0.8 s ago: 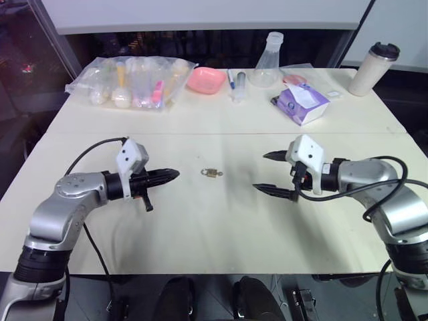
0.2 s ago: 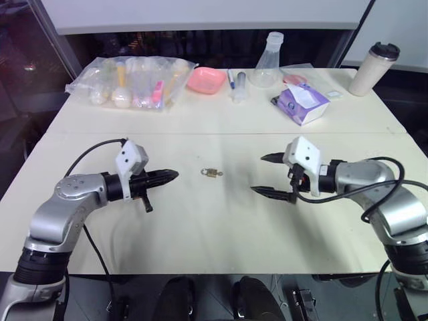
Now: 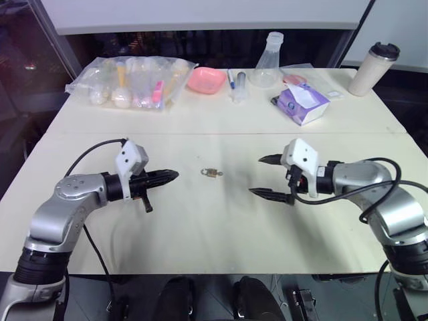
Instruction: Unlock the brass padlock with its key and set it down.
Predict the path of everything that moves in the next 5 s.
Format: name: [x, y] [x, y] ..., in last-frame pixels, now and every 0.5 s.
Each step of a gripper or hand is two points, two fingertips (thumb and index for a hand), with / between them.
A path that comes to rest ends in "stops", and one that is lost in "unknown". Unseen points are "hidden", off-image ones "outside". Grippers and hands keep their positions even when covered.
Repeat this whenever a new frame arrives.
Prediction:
brass padlock: [210, 173] [210, 173] [210, 173] [210, 173] [210, 173] [210, 170] [210, 164] [211, 160] [211, 162] [212, 164] [212, 167]
small metal key: [219, 174] [219, 174] [219, 174] [219, 174] [219, 174] [220, 171] [221, 164] [223, 159] [223, 161] [224, 163] [224, 167]
smartphone: hidden hidden hidden hidden [425, 72] [422, 76] [420, 79] stops
left gripper: [179, 173]/[179, 175] [178, 173]/[178, 175] [183, 160]/[187, 179] [198, 156]/[202, 181] [211, 160]/[213, 183] [214, 164]/[214, 177] [212, 159]/[212, 170] [213, 156]/[212, 166] [213, 158]/[213, 168] [214, 159]/[213, 170] [215, 162]/[213, 172]
right gripper: [258, 160]/[248, 189] [243, 154]/[233, 181] [236, 156]/[228, 184] [241, 156]/[232, 185] [252, 153]/[239, 181] [251, 156]/[239, 172] [237, 166]/[233, 156] [223, 173]/[225, 142] [223, 170]/[224, 151] [224, 166]/[223, 161] [222, 169]/[222, 166]
human hand: outside outside outside [427, 82]/[423, 86] [427, 80]/[419, 86] [425, 79]/[413, 87] stops

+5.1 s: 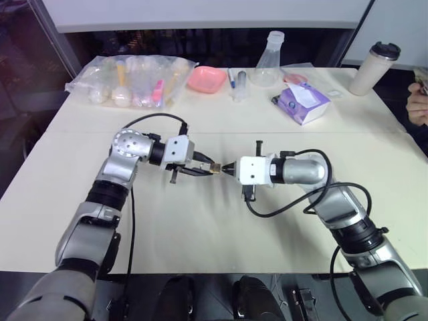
left gripper: [215, 163]/[213, 173] [206, 167]/[205, 177] [208, 166]/[207, 176] [210, 165]/[209, 175] [210, 166]/[210, 176] [211, 167]/[211, 176] [212, 161]/[209, 182] [207, 150]/[205, 173] [205, 162]/[205, 164] [206, 170]/[206, 173] [202, 164]/[202, 167]
right gripper: [221, 170]/[221, 167] [223, 175]/[220, 161] [218, 173]/[216, 163] [215, 172]/[212, 164] [211, 176]/[208, 160] [210, 177]/[206, 164] [207, 174]/[206, 167] stops

